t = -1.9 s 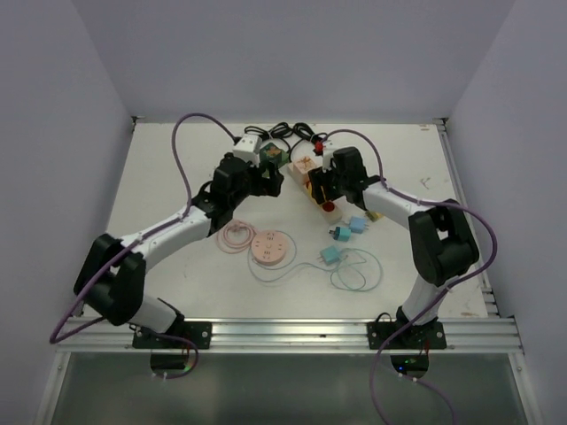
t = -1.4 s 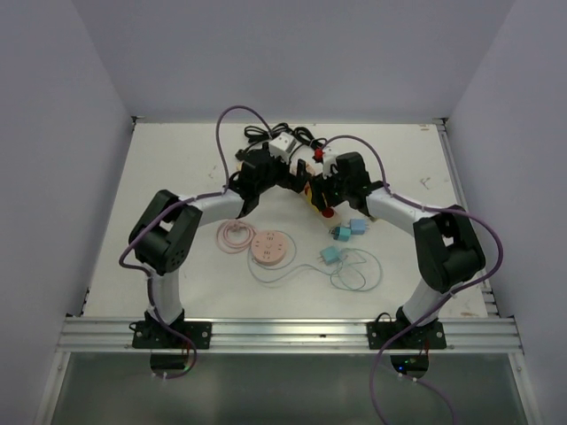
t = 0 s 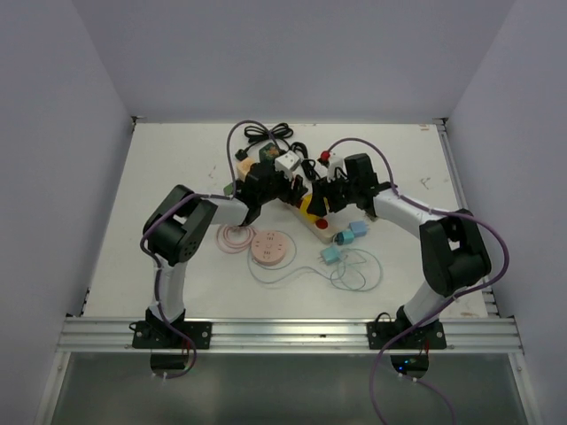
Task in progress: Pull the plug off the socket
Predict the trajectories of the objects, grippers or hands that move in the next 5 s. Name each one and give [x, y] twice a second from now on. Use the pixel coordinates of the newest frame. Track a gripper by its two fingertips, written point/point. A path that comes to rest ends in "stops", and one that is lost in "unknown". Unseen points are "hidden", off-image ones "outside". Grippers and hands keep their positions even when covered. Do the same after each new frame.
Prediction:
yellow cube plug: [311, 205] [309, 208] [308, 207] hidden [307, 207] [306, 208] [312, 204] [328, 195] [343, 188] [351, 197] [355, 202]
robot's right gripper: [309, 209]/[322, 202] [303, 216]/[317, 205] [306, 210]/[320, 202] [299, 217]/[314, 204] [305, 210]/[320, 201] [298, 216]/[313, 203] [307, 206]/[322, 199] [298, 211]/[313, 198] [339, 190]/[357, 186] [350, 195]/[364, 201] [348, 193]/[368, 204]

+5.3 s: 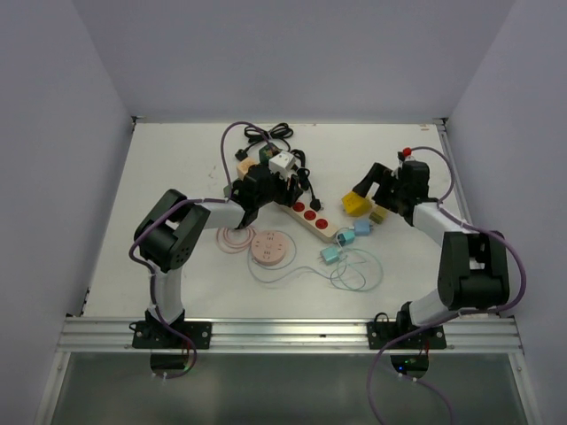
yellow cube plug: [356, 204] [355, 204] [360, 202] [366, 201] hidden hidden [369, 201] stops
robot's right gripper: [354, 189]/[376, 199] [354, 187]/[378, 193] [356, 199]/[378, 203] [370, 195]/[384, 200] [359, 181]/[380, 186] [300, 225]/[318, 210] [302, 228]/[319, 214] [304, 226]/[314, 218] [303, 222]/[312, 215] [304, 217]/[315, 209] [306, 217]/[316, 211]

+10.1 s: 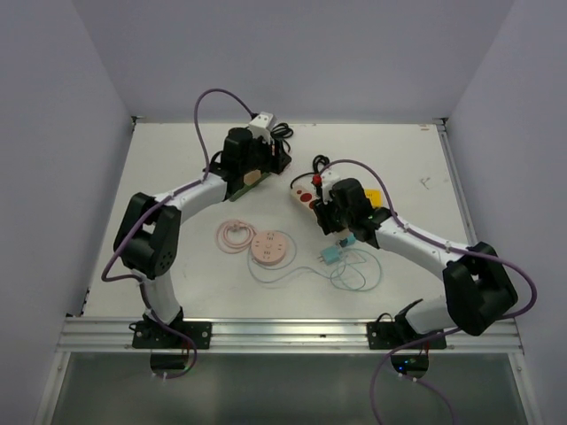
white power strip with red sockets: [320, 209] [325, 191] [327, 167] [326, 164] [326, 165] [326, 165] [326, 165] [326, 165] [325, 164] [318, 165] [303, 170]
pink cube plug: [276, 162] [288, 186] [304, 215] [311, 227] [315, 234] stops
robot's left gripper: [276, 154]/[291, 159] [278, 179]/[291, 184] [306, 210]/[318, 215] [318, 226]/[328, 230] [314, 217]/[332, 226] [296, 200]/[318, 210] [268, 166]/[294, 175] [237, 159]/[265, 167] [237, 174]/[264, 184] [235, 179]/[259, 188] [234, 177]/[257, 187]
robot's right gripper: [319, 221]/[332, 213] [330, 194]/[344, 192] [323, 175]/[336, 174] [320, 174]/[333, 173] [320, 173]/[334, 172] [319, 172]/[334, 172] [316, 176]/[341, 176] [315, 160]/[341, 160] [321, 177]/[338, 177] [312, 171]/[326, 171] [294, 184]/[312, 184]

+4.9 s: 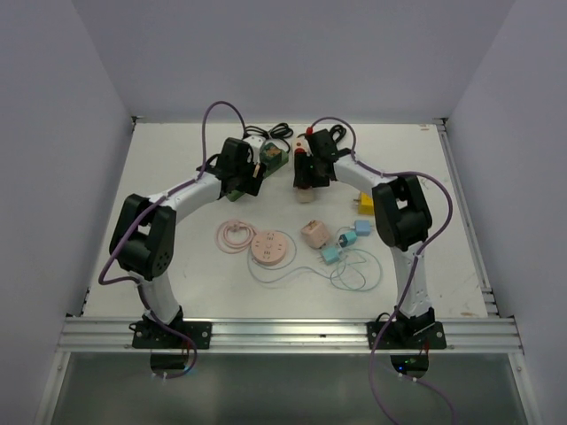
green power strip: [257, 175] [257, 175] [258, 177] [261, 181] [261, 198] [258, 212] [258, 217] [258, 219] stops
peach cube plug: [248, 170] [248, 170] [248, 170] hidden hidden [254, 208] [254, 212] stops
dark green cube plug: [272, 155] [272, 155] [273, 156] [276, 160] [274, 174] [271, 187] [272, 191] [271, 191] [273, 192] [272, 198] [275, 192]
round pink socket: [268, 247] [268, 247] [268, 247] [268, 247] [270, 250] [272, 257] [273, 260] stops
robot's left gripper: [234, 177]/[257, 187] [237, 168]/[260, 179] [240, 170]/[258, 179] [244, 175]/[260, 183] [243, 200]/[260, 207] [245, 211]/[262, 218] [246, 214]/[262, 220] [244, 215]/[261, 221] [245, 214]/[262, 219] [245, 218]/[262, 223] [247, 214]/[264, 219]
robot's right gripper: [295, 185]/[311, 185] [303, 186]/[329, 186] [302, 193]/[326, 191] [302, 201]/[325, 198] [287, 185]/[307, 178] [268, 196]/[286, 182] [263, 198]/[278, 184] [264, 196]/[276, 187] [263, 197]/[275, 187] [263, 202]/[276, 190] [268, 197]/[280, 188]

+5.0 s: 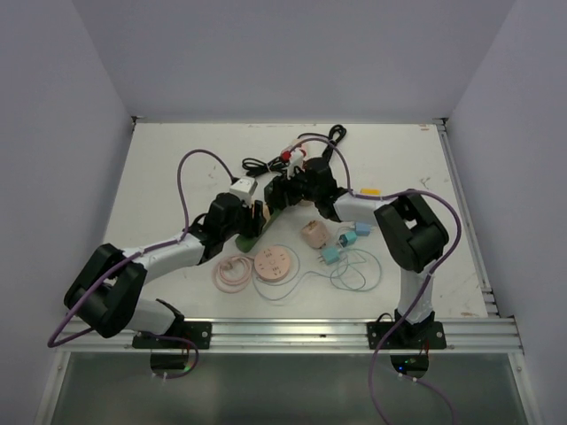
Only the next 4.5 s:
peach cube plug: [257, 215] [261, 218] [263, 217] [263, 218] [265, 218] [267, 219] [267, 219] [268, 219] [267, 218] [265, 215]
dark green cube plug: [276, 192] [279, 200] [282, 196] [281, 199] [284, 196] [287, 196] [285, 199] [285, 203] [285, 200] [284, 198]
robot's right gripper: [267, 198]/[279, 188] [271, 202]/[284, 190] [271, 202]/[284, 191] [274, 201]/[288, 191] [272, 206]/[285, 193] [279, 200]/[292, 191] [274, 205]/[288, 192] [279, 208]/[292, 194] [276, 201]/[289, 189] [279, 206]/[292, 193]

